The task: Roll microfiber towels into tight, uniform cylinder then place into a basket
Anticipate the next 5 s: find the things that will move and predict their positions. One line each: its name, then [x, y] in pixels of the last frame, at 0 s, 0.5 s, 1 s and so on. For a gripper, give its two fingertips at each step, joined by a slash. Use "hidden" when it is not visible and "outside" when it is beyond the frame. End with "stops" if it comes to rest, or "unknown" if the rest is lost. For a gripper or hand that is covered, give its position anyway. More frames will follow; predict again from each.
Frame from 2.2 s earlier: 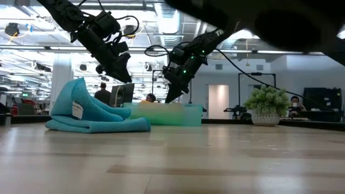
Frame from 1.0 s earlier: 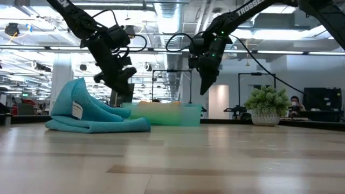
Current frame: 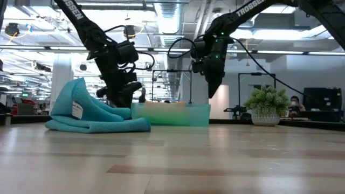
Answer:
teal microfiber towel: [89, 112] [89, 112] [89, 112] [88, 112] [88, 113] [88, 113] [88, 113] [88, 113] [87, 113] [92, 105] [96, 97]
robot's left gripper: [124, 111]/[129, 111] [119, 83]/[123, 83] [105, 86]/[109, 84] [85, 84]/[88, 81] [63, 83]/[64, 81] [52, 85]/[55, 82] [53, 85]/[55, 82] [53, 84]/[55, 82] [53, 84]/[56, 82] [54, 84]/[56, 81] [64, 81]/[70, 78]
robot's right gripper: [207, 96]/[207, 96] [208, 76]/[208, 76] [186, 47]/[185, 48] [152, 49]/[152, 49] [122, 75]/[127, 79] [121, 79]/[128, 86] [113, 103]/[122, 108] [112, 106]/[121, 113] [112, 104]/[115, 108] [114, 84]/[114, 85] [120, 58]/[121, 58]

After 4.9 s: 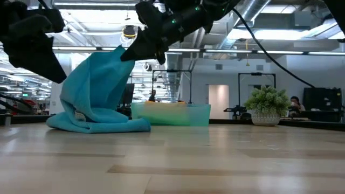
teal microfiber towel: [96, 97] [98, 99] [99, 99] [101, 101] [107, 100] [125, 93] [170, 75] [161, 68] [166, 67] stops
robot's left gripper: [62, 81]/[65, 79] [91, 53]/[98, 45] [110, 62]/[119, 56] [104, 71]/[111, 68] [102, 66]/[105, 65] [100, 45]/[100, 45] [103, 44]/[103, 44] [108, 50]/[109, 48] [113, 66]/[115, 65] [119, 66]/[116, 63] [119, 66]/[117, 61]
robot's right gripper: [120, 58]/[121, 58] [123, 61]/[123, 61] [123, 58]/[124, 58] [130, 63]/[130, 64] [131, 50]/[131, 50] [153, 36]/[153, 36] outside outside outside outside outside

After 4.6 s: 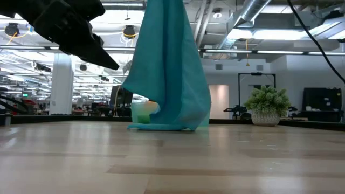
teal microfiber towel: [169, 66] [169, 66] [169, 66] [169, 66] [169, 66] [172, 65] [170, 58] [167, 47] [182, 41] [176, 32] [162, 30]
robot's left gripper: [119, 67]/[116, 64] [120, 67]/[118, 62] [123, 74]/[123, 70] [131, 82]/[130, 77] [135, 87]/[134, 84] [138, 81]/[138, 81] [119, 52]/[119, 52] outside outside outside outside

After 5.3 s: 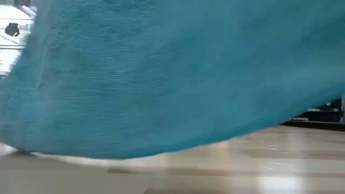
teal microfiber towel: [167, 48] [183, 75] [189, 85] [194, 92] [198, 101] [193, 110] [190, 116] [187, 120] [184, 127] stops
robot's left gripper: outside [112, 6]/[112, 6] [121, 44]/[121, 44] [130, 47]/[130, 47] [138, 66]/[138, 66] [126, 90]/[126, 90] [120, 98]/[120, 98] [120, 98]/[120, 98] [111, 100]/[106, 101] [110, 81]/[105, 82] [127, 79]/[127, 75]
robot's right gripper: outside outside [225, 26]/[225, 26] [234, 45]/[234, 45] [242, 65]/[242, 65] [237, 89]/[237, 89] [241, 98]/[241, 98] [237, 98]/[238, 97] [239, 97]/[242, 95] [259, 86]/[260, 81] [258, 89]/[261, 86]

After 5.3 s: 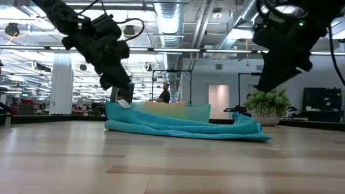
teal microfiber towel: [184, 127] [184, 127] [184, 127] [184, 127] [191, 125] [196, 125] [197, 129] [194, 131] stops
robot's left gripper: [129, 88]/[129, 82] [124, 100]/[125, 93] [124, 101]/[124, 94] [123, 101]/[123, 95] [123, 101]/[123, 95] [122, 102]/[124, 95] [122, 102]/[125, 94] [132, 94]/[132, 89] [136, 83]/[136, 81] [138, 82]/[138, 82] [156, 114]/[156, 114]
robot's right gripper: [255, 89]/[260, 90] [247, 93]/[255, 102] [234, 95]/[240, 104] [228, 120]/[234, 127] [226, 110]/[227, 112] [246, 115]/[246, 116] [279, 115]/[262, 126] [245, 64]/[237, 81] [220, 79]/[222, 87] [214, 84]/[218, 90] [214, 87]/[218, 92]

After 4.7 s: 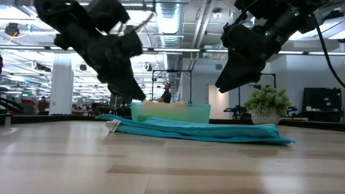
teal microfiber towel: [194, 131] [194, 131] [190, 129] [170, 130] [149, 132] [129, 134] [123, 134] stops
robot's left gripper: [146, 97]/[146, 97] [144, 125]/[144, 125] [142, 126]/[142, 126] [150, 110]/[150, 110] [138, 114]/[138, 114] [129, 116]/[129, 116] [108, 106]/[108, 106] [77, 97]/[77, 97] [48, 75]/[48, 75] [44, 76]/[44, 76] [53, 77]/[53, 77]
robot's right gripper: [213, 85]/[217, 91] [216, 89]/[220, 93] [219, 89]/[223, 94] [236, 123]/[238, 124] [226, 134]/[227, 134] [171, 136]/[173, 137] [169, 103]/[170, 104] [219, 94]/[219, 94] [169, 98]/[170, 98] [172, 118]/[173, 118] [175, 120]/[175, 120]

